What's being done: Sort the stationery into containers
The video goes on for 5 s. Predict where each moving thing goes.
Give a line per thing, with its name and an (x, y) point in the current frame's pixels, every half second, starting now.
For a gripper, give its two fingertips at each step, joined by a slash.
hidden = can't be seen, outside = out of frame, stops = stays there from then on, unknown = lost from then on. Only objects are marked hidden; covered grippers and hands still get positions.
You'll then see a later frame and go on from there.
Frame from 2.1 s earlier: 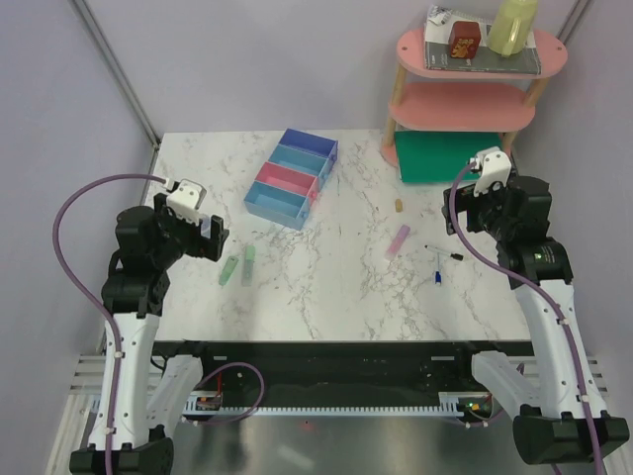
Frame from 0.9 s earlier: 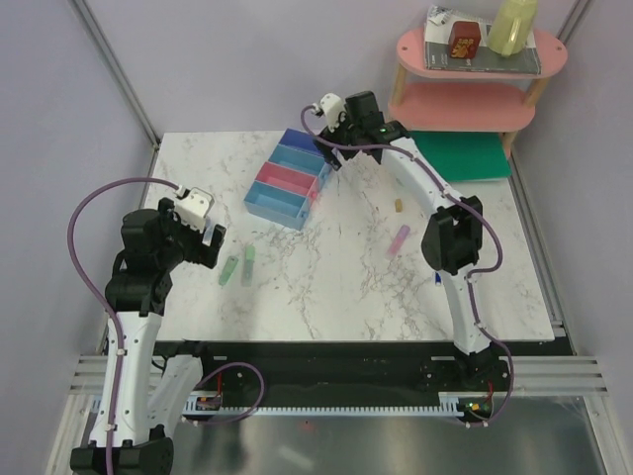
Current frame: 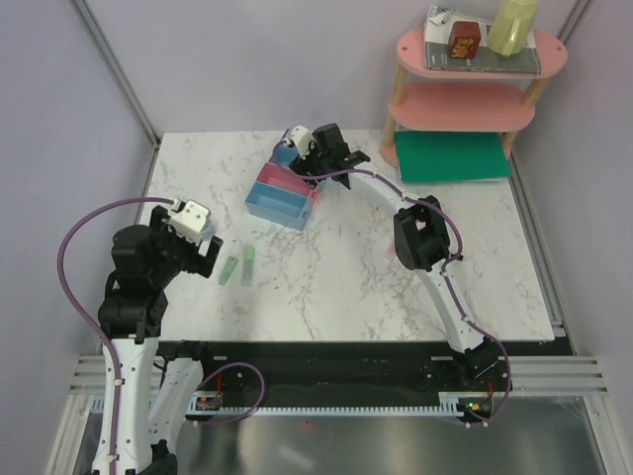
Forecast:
blue and pink four-compartment organizer: (292, 179) (300, 183) (308, 187) (312, 187) (315, 188) (325, 195) (335, 202) stops
robot's left gripper: (182, 224)/(217, 243) (185, 224)/(219, 244) (191, 228)/(224, 249) (196, 232)/(228, 254) (200, 237)/(231, 259) (201, 237)/(232, 261) (201, 238)/(232, 261) (201, 236)/(231, 260) (202, 235)/(232, 259) stops
robot's right gripper: (304, 179)/(316, 161) (306, 183)/(311, 178) (316, 188)/(321, 186) (323, 189)/(329, 189) (314, 194)/(318, 195) (322, 203)/(326, 204) (336, 209)/(338, 209) (339, 209)/(340, 209) (339, 211)/(341, 211) (329, 210)/(338, 208) (358, 147)/(372, 143)

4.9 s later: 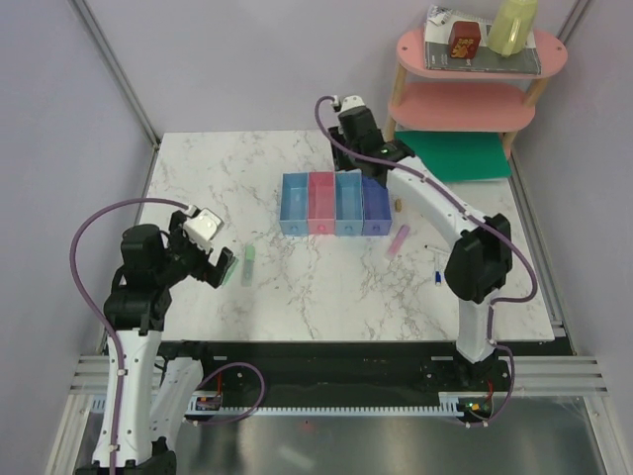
short green stick eraser: (228, 270) (228, 270) (228, 270) (228, 270) (228, 270) hidden hidden hidden (228, 264) (234, 246) (257, 208)
robot's left gripper: (203, 233)/(233, 257) (201, 224)/(231, 241) (196, 215)/(227, 231) (194, 213)/(226, 229) (198, 230)/(228, 247) (198, 260)/(226, 275) (204, 269)/(230, 282) (213, 269)/(230, 278) (229, 269)/(229, 269) (227, 251)/(228, 252) (251, 215)/(252, 216)
robot's right gripper: (339, 158)/(351, 155) (407, 180)/(423, 175) (395, 203)/(408, 199) (395, 208)/(405, 205) (402, 208)/(403, 208) (409, 171)/(411, 171) (386, 163)/(387, 163) (370, 167)/(371, 167) (357, 171)/(358, 171) (356, 180)/(358, 179) (373, 192)/(374, 192)

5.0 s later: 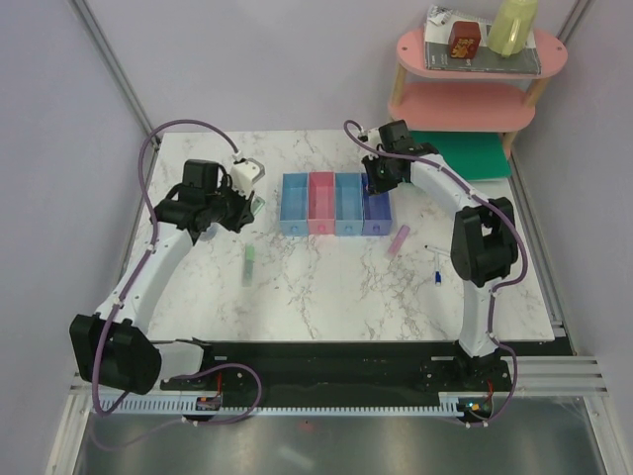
short green stick eraser: (254, 209) (288, 193) (352, 185) (376, 195) hidden hidden (371, 199) stops
white marker with black cap: (444, 252) (444, 252) (444, 252) (444, 252) (444, 252) (444, 252) (444, 252) (444, 252) (444, 252) (447, 248) (451, 212)
robot's left gripper: (249, 216)/(250, 217) (283, 208)/(284, 209) (347, 190)/(347, 191) (374, 197)/(374, 199) (378, 199)/(379, 200) (375, 181)/(382, 201) (364, 159)/(376, 184) (286, 194)/(301, 220) (251, 211)/(270, 235) (239, 228)/(257, 250) (231, 245)/(250, 265)
robot's right gripper: (372, 192)/(373, 191) (372, 198)/(384, 193) (396, 166)/(411, 161) (458, 167)/(473, 167) (446, 188)/(461, 187) (442, 199)/(457, 198) (439, 226)/(453, 222) (448, 253)/(460, 246) (452, 265)/(463, 256) (457, 261)/(458, 261) (461, 235)/(461, 235)

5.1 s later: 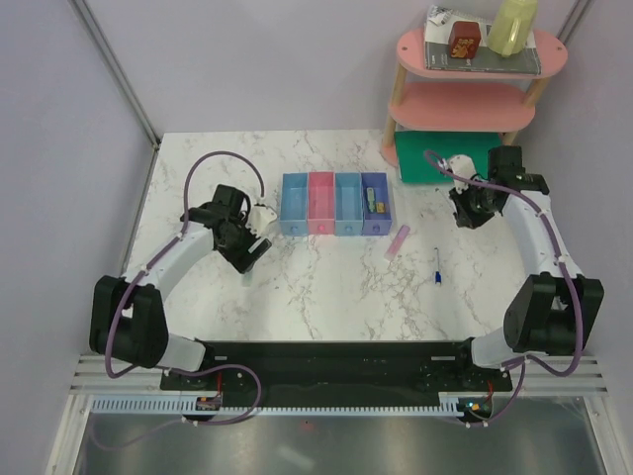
green highlighter: (248, 265) (246, 264) (246, 262) (249, 248) (256, 208) (268, 191) (291, 191) (294, 198) (295, 205) stops
white marker with black cap: (452, 204) (390, 185) (344, 179) (339, 185) (346, 195) (356, 203) stops
robot's left gripper: (232, 248)/(250, 268) (239, 262)/(252, 273) (246, 266)/(246, 266) (249, 260)/(251, 261) (253, 211)/(255, 212) (271, 191)/(272, 192) (293, 193)/(295, 194) (299, 195)/(304, 197) (294, 198)/(306, 203) (284, 183)/(296, 192) (270, 192)/(283, 203)
robot's right gripper: (459, 223)/(459, 223) (399, 199)/(399, 199) (356, 195)/(356, 195) (349, 200)/(349, 200) (348, 209)/(354, 205) (352, 194)/(360, 187) (378, 205)/(388, 195) (403, 242)/(414, 233) (398, 251)/(409, 244) (393, 243)/(405, 239) (394, 237)/(402, 235)

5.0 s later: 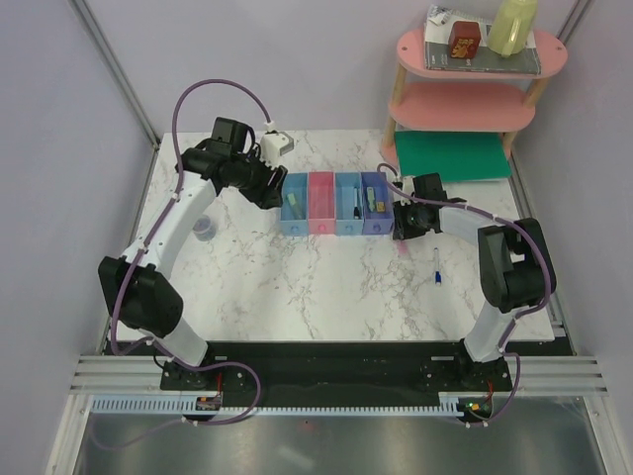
pink highlighter: (401, 241) (414, 243) (440, 240) (454, 235) (452, 234) (450, 233) (440, 234) (420, 198) (346, 180) (301, 179) (296, 189)
white marker with blue cap: (437, 267) (441, 267) (449, 268) (450, 268) (450, 268) (450, 268) (450, 268) (450, 268) (450, 268) hidden hidden
robot's left gripper: (269, 192)/(282, 204) (262, 199)/(275, 211) (270, 212)/(282, 224) (270, 218)/(282, 230) (270, 219)/(282, 230) (271, 218)/(283, 230) (272, 219)/(284, 230) (274, 222)/(285, 233) (261, 224)/(274, 238) (240, 252)/(252, 269) (239, 255)/(251, 271)
robot's right gripper: (396, 237)/(401, 235) (407, 246)/(407, 246) (412, 215)/(417, 213) (438, 236)/(450, 232) (449, 237)/(459, 234) (449, 233)/(449, 233) (441, 237)/(442, 237) (421, 202)/(421, 202) (347, 182)/(347, 182) (301, 180)/(301, 180) (295, 193)/(295, 193)

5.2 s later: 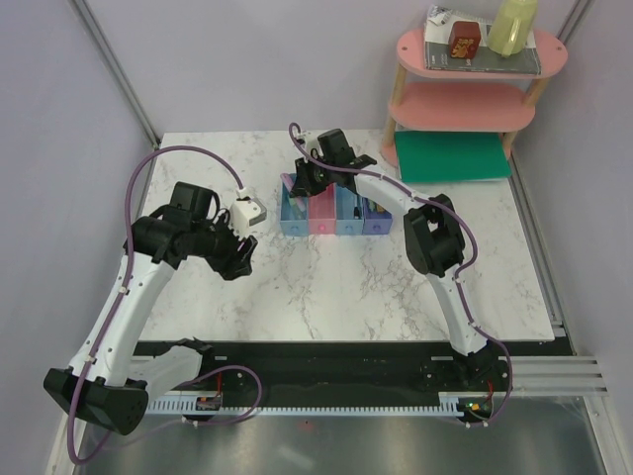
pink highlighter: (294, 192) (298, 200) (301, 205) stops
robot's left gripper: (239, 255)/(251, 271) (241, 254)/(253, 270) (225, 243)/(243, 259) (200, 231)/(220, 239) (195, 211)/(217, 220) (193, 216)/(214, 227) (192, 217)/(212, 228) (192, 218)/(213, 229) (192, 216)/(212, 227) (196, 224)/(214, 233) (197, 224)/(213, 232)
robot's right gripper: (294, 194)/(296, 193) (294, 197)/(301, 193) (332, 176)/(341, 169) (412, 219)/(432, 213) (428, 245)/(452, 242) (426, 253)/(449, 251) (426, 254)/(450, 252) (426, 254)/(449, 252) (426, 254)/(449, 252) (426, 254)/(450, 252) (439, 264)/(462, 255)

